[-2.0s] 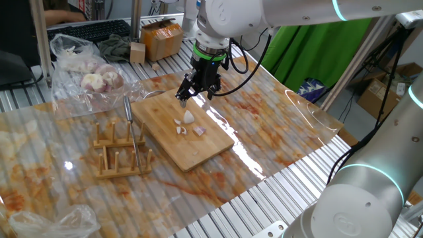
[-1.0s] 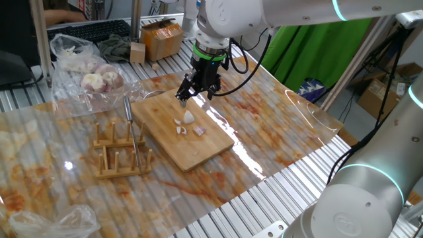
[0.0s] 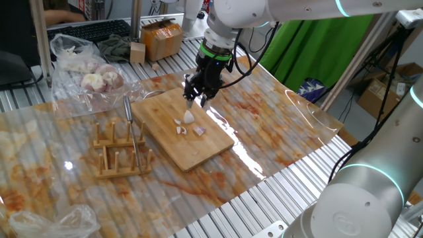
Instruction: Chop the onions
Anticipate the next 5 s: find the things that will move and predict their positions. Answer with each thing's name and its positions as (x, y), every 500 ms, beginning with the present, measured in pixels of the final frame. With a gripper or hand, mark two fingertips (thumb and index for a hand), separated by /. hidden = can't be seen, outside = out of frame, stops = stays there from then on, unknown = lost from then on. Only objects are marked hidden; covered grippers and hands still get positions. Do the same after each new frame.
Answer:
human hand: (81, 20)/(87, 19) (81, 20)/(87, 19) (81, 20)/(87, 19) (81, 20)/(87, 19) (81, 20)/(87, 19) (84, 20)/(90, 19) (89, 19)/(96, 18) stops
gripper: (189, 106)/(201, 106) (194, 107)/(195, 106) (194, 107)/(194, 107) (194, 107)/(194, 107) (187, 110)/(187, 110) (174, 117)/(174, 117) (163, 121)/(163, 121) (157, 123)/(157, 123) (151, 126)/(151, 126) stops

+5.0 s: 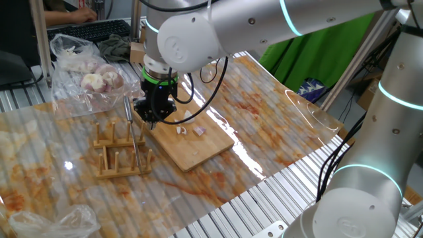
gripper: (150, 128)/(150, 128) (151, 128)/(151, 128) (151, 128)/(151, 128) (147, 128)/(152, 128) (134, 131)/(147, 131) (127, 134)/(140, 134) (124, 136)/(137, 136) (126, 139)/(139, 138) (125, 142)/(137, 140) (127, 143)/(139, 141) (128, 145)/(140, 143)

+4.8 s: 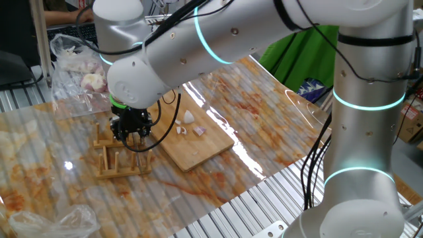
steel cleaver: (133, 134) (133, 134) (133, 134) (133, 137) (133, 137) (137, 135) (135, 128) (141, 119) (149, 111) (156, 104) (165, 101)
gripper: (127, 144)/(140, 142) (128, 146)/(140, 144) (127, 146)/(139, 144) (131, 146)/(136, 145) (134, 144)/(135, 144) (137, 141)/(138, 141) (136, 134)/(136, 134) (134, 122)/(135, 122) (140, 109)/(141, 109) (152, 103)/(152, 103) (161, 101)/(161, 101)

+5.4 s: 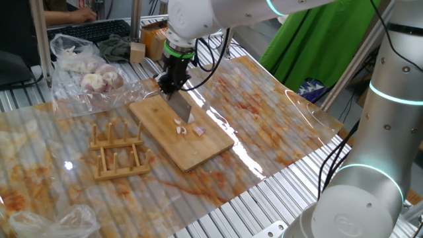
steel cleaver: (172, 99) (175, 93) (177, 89) (179, 87) (180, 87) (180, 87) (182, 87) (189, 89) (192, 96) (194, 103) (193, 106)
gripper: (167, 98)/(167, 98) (171, 94)/(171, 94) (174, 92)/(174, 92) (176, 90)/(176, 90) (176, 90)/(177, 90) (176, 90)/(177, 90) (177, 90)/(177, 90) (187, 92)/(187, 92) (191, 100)/(192, 100) (190, 105)/(191, 105) (188, 107)/(188, 107)

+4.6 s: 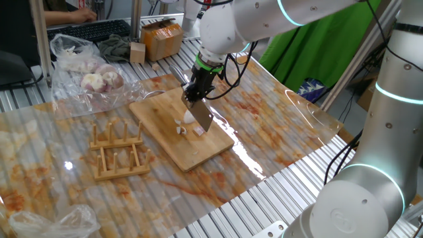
steel cleaver: (194, 104) (193, 106) (191, 108) (189, 111) (187, 114) (186, 116) (186, 112) (188, 104) (190, 102) (191, 102) (191, 106)
gripper: (190, 105)/(190, 105) (188, 107)/(188, 107) (186, 108)/(187, 108) (182, 112)/(183, 112) (182, 115)/(182, 115) (182, 117)/(182, 117) (180, 116)/(181, 116) (184, 106)/(184, 106) stops

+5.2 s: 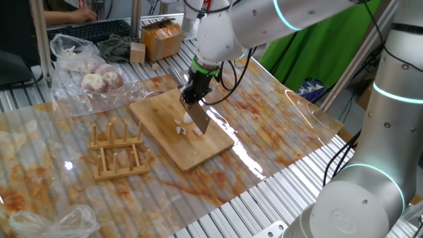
gripper: (187, 107)/(187, 107) (186, 113)/(186, 113) (186, 112)/(186, 112) (186, 114)/(186, 114) (185, 116)/(185, 116) (185, 111)/(185, 111) (189, 106)/(189, 106) (190, 107)/(190, 107) (188, 113)/(188, 113) stops

